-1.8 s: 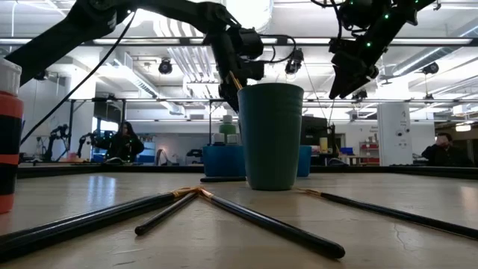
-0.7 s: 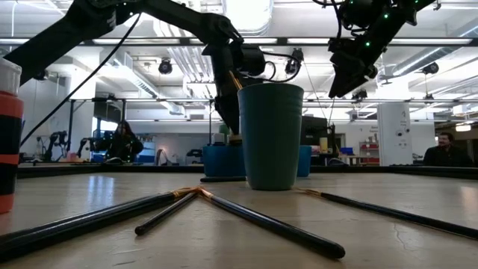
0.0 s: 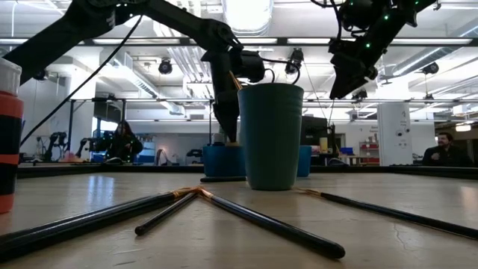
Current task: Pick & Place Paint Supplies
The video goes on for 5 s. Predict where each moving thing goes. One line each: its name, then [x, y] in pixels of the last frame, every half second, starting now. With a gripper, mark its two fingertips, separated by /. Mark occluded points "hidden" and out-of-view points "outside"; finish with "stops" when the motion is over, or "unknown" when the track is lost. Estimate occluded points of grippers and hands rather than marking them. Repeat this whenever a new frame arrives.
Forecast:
robot's left gripper: [231, 142]/[232, 142] [233, 141]/[234, 141] [224, 116]/[225, 114] [211, 60]/[214, 55] [187, 42]/[189, 31] [141, 70]/[140, 57] [125, 99]/[121, 84] [122, 115]/[117, 99] [132, 99]/[126, 84] [125, 121]/[116, 110] [103, 135]/[87, 125]
robot's right gripper: [330, 99]/[337, 99] [334, 109]/[342, 108] [334, 109]/[343, 108] [334, 110]/[343, 108] [335, 110]/[341, 108] [334, 109]/[342, 109] [330, 106]/[339, 107] [330, 105]/[338, 106] [326, 103]/[335, 104] [315, 93]/[326, 94] [313, 92]/[325, 94]

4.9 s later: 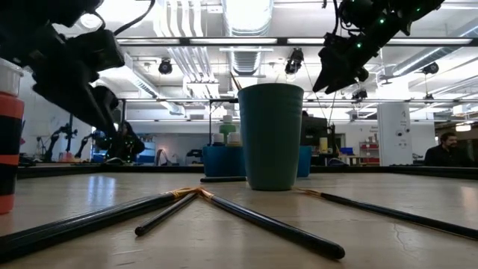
red paint bottle with black stripes: [3, 137] [3, 137] [3, 137] [4, 137] [6, 137] [11, 138] [21, 138] [36, 140] [83, 97] [142, 60] [189, 47]
robot's left gripper: [116, 131]/[103, 122] [38, 134]/[2, 119] outside outside outside [7, 185]/outside [45, 174]/outside [62, 176]/[29, 179] [95, 129]/[83, 124] [167, 56]/[164, 49] [188, 71]/[185, 68]
robot's right gripper: [313, 92]/[324, 94] [311, 90]/[325, 94] [302, 75]/[316, 82] [298, 63]/[314, 73] [297, 58]/[311, 68] [297, 58]/[312, 68] [297, 58]/[312, 68] [296, 58]/[311, 69] [284, 29]/[287, 46] [271, 11]/[267, 33] [231, 9]/[228, 31]

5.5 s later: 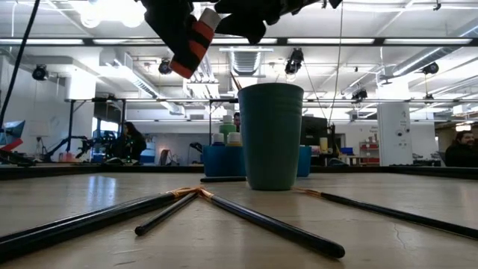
red paint bottle with black stripes: [196, 44] [200, 44] [205, 43] [207, 43] [204, 44] [201, 45] [202, 44] [205, 45] [222, 49] [244, 55] [261, 75]
robot's left gripper: [195, 69]/[191, 65] [199, 68]/[196, 65] [202, 67]/[199, 64] [205, 66]/[203, 62] [202, 67]/[199, 64] [199, 69]/[196, 65] [200, 68]/[197, 65] [202, 67]/[200, 63] [207, 67]/[203, 61] [189, 67]/[188, 59] [187, 53]/[189, 38]
robot's right gripper: [216, 10]/[212, 29] [210, 10]/[207, 29] [209, 13]/[207, 28] [208, 21]/[206, 33] [208, 20]/[206, 33] [207, 20]/[206, 30] [206, 14]/[204, 27] [205, 17]/[204, 25] [209, 21]/[208, 28] [236, 28]/[237, 33] [259, 55]/[261, 58]

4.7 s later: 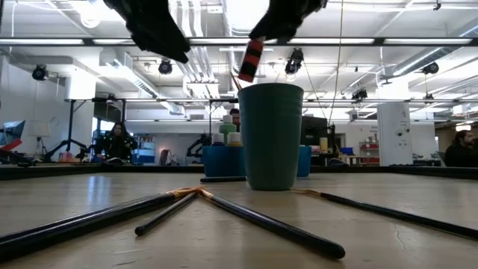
red paint bottle with black stripes: [252, 58] [266, 87] hidden hidden hidden hidden hidden hidden hidden hidden hidden
robot's right gripper: [249, 36]/[249, 40] [261, 74]/[263, 76] [252, 105]/[256, 106] [247, 124]/[251, 124] [245, 124]/[250, 124] [245, 125]/[250, 126] [246, 128]/[251, 128] [245, 130]/[250, 130] [238, 144]/[243, 144] stops

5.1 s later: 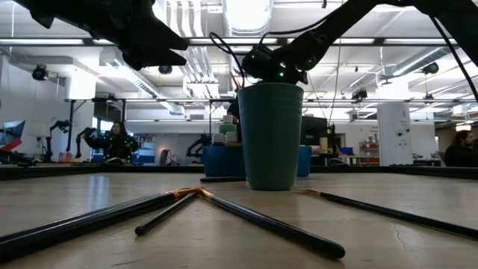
robot's left gripper: [185, 59]/[187, 44] [185, 59]/[187, 45] [185, 59]/[187, 45] [185, 59]/[187, 45] [185, 60]/[187, 45] [185, 61]/[186, 46] [181, 70]/[181, 56] [178, 87]/[179, 74] [179, 88]/[179, 76] [179, 91]/[180, 83] [175, 106]/[177, 99]
robot's right gripper: [236, 143]/[246, 143] [238, 129]/[249, 129] [241, 104]/[251, 105] [239, 95]/[250, 97] [244, 93]/[253, 95] [248, 65]/[257, 69] [265, 45]/[271, 49] [298, 28]/[303, 35] [346, 32]/[347, 41] [356, 22]/[358, 36] [357, 33]/[359, 42]

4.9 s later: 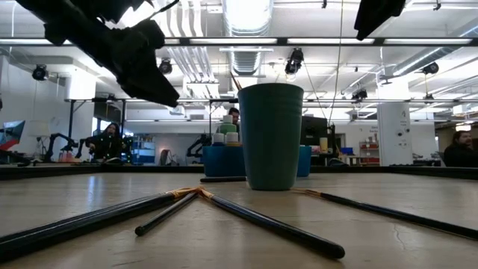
robot's left gripper: [177, 102]/[179, 95] [170, 118]/[173, 112] [184, 102]/[188, 93] [193, 74]/[203, 66] [197, 60]/[208, 48] [188, 68]/[199, 60] [163, 70]/[174, 68] [129, 86]/[141, 86] [116, 100]/[129, 97] [126, 93]/[136, 88] [134, 87]/[141, 79]
robot's right gripper: [357, 30]/[359, 40] [338, 49]/[340, 52] [328, 94]/[324, 92] [306, 108]/[301, 106] [295, 125]/[289, 125] [276, 136]/[269, 136] [274, 146]/[264, 146] [279, 152]/[269, 152] [275, 150]/[265, 150] [275, 150]/[264, 150] [268, 142]/[258, 142]

